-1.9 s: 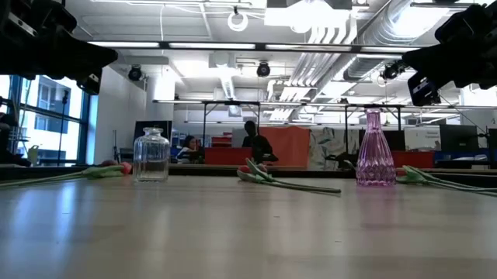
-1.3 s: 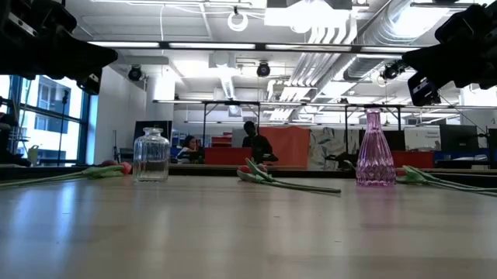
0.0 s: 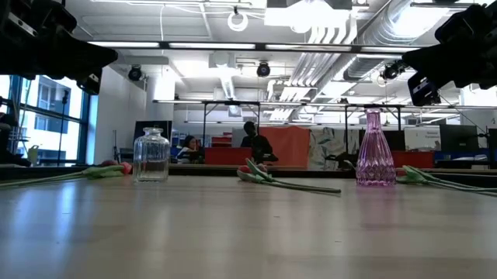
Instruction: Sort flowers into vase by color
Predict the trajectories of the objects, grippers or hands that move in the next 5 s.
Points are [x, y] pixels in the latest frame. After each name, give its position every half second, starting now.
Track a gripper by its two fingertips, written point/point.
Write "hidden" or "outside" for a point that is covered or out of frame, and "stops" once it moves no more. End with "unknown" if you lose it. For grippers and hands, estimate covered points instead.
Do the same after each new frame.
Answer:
red tulip: [273, 178] [273, 178] [273, 178] [273, 178] [273, 178] [273, 178] [279, 150] [296, 79] [318, 17] [349, 12] [357, 24]
red tulip: [272, 181] [272, 181] [272, 181] [272, 181] [272, 181] [271, 181] [265, 180] [253, 180] [244, 180] stops
robot's right gripper: [403, 60]/[403, 60] [400, 14]/[400, 14] outside [268, 96]/[273, 100] [266, 162]/[278, 166] [270, 178]/[281, 180] [274, 191]/[275, 190] [253, 71]/[253, 71] outside [348, 7]/[348, 7] [353, 22]/[353, 22]

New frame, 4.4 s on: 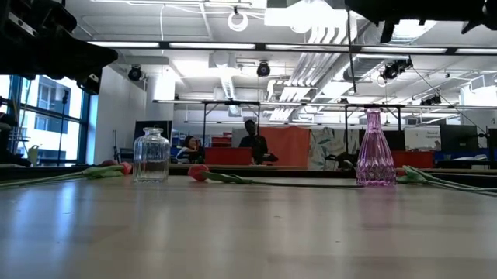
red tulip: [347, 9] [357, 22] [357, 31] [357, 41] [357, 63] [357, 87] [357, 87] [357, 87] [354, 89] [349, 89] [347, 88]
pink glass vase: [375, 153] [375, 153] [375, 153] [375, 153] [375, 153] [375, 153] [375, 153] [375, 153] [365, 154] [356, 154] [356, 154]
robot's right gripper: [344, 4]/[344, 4] [354, 17]/[354, 17] [352, 32]/[352, 32] [352, 34]/[352, 37] [362, 53]/[365, 61] [400, 59]/[402, 71] [432, 104]/[443, 118] [428, 149]/[443, 152] [426, 158]/[439, 161] [392, 140]/[401, 148] [374, 93]/[379, 105]

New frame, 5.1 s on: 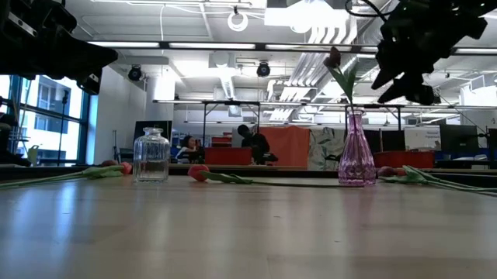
red tulip: [424, 180] [424, 180] [424, 180] [424, 180] [424, 180] [421, 176] [401, 141] [384, 101] [370, 57] [356, 13] [351, 13]
robot's right gripper: [374, 90]/[380, 102] [395, 120]/[408, 126] [401, 152]/[416, 156] [413, 165]/[429, 168] [418, 178]/[433, 180] [424, 186]/[433, 186] [407, 160]/[408, 160] [388, 88]/[388, 88] [372, 26]/[372, 26] [350, 8]/[350, 8] [363, 13]/[363, 13]

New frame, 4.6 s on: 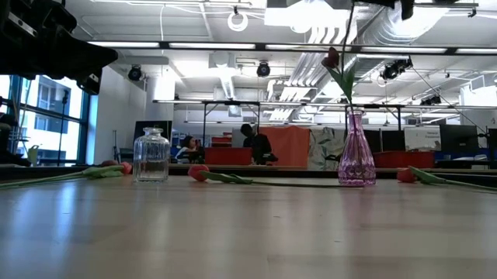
red tulip: [353, 4] [351, 16] [349, 28] [349, 34] [350, 42] [363, 81] [374, 78] stops
robot's left gripper: [117, 57]/[117, 57] [117, 57]/[117, 57] [117, 57]/[117, 57] [117, 57]/[117, 57] [117, 57]/[117, 57] [117, 57]/[117, 57] [117, 57]/[117, 57] [117, 57]/[117, 57] [117, 57]/[117, 57] [117, 57]/[117, 57] [115, 46]/[115, 46]
robot's right gripper: outside [359, 21]/[359, 21] [348, 31]/[348, 31] [348, 40]/[348, 40] [344, 39]/[350, 43] [355, 26]/[363, 39] [381, 21]/[385, 37] outside/[372, 3] outside outside outside/[338, 42]

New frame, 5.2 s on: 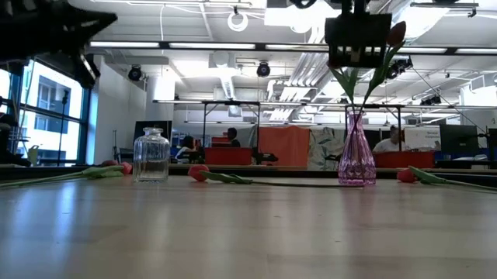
red tulip: [82, 173] [82, 173] [82, 173] [82, 173] [85, 173] [93, 166] [101, 144] [109, 122] [186, 57] [237, 15] [248, 12]
red tulip: [89, 174] [89, 174] [89, 174] [89, 174] [89, 174] [94, 175] [103, 175] [112, 175] stops
clear glass vase: [151, 157] [151, 157] [151, 157] [151, 157] [155, 157] [161, 157] stops
robot's left gripper: [118, 17]/[118, 17] [126, 62]/[127, 58] [87, 123]/[99, 115] [78, 146]/[93, 146] [80, 164]/[95, 167] [87, 174]/[101, 177] [103, 168]/[104, 168] [121, 121]/[121, 121] [196, 24]/[196, 24] outside outside
robot's right gripper: outside/[342, 31] [309, 43]/[316, 84] [455, 138]/[442, 156] [456, 126]/[455, 154] [445, 128]/[444, 154] [432, 126]/[435, 152] [424, 124]/[428, 150] [405, 108]/[410, 138] outside outside outside

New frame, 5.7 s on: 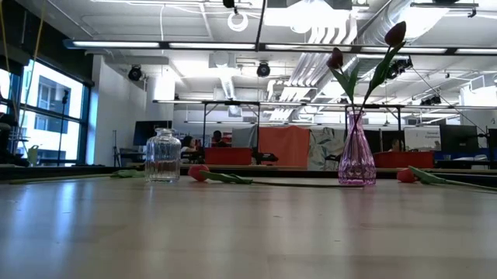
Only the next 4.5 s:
red tulip: [263, 6] [265, 8] [266, 10] [284, 14] [312, 20] [340, 26] [347, 34] [343, 43] [348, 56] [346, 53]
robot's left gripper: outside outside outside [257, 7]/outside [211, 36]/[214, 23] [202, 30]/[205, 18] [203, 18]/[205, 4] stops
robot's right gripper: outside outside outside outside outside [344, 1]/[344, 1] [339, 20]/[339, 20] [335, 36]/[335, 36] [337, 48]/[338, 48] [333, 46]/[340, 52]

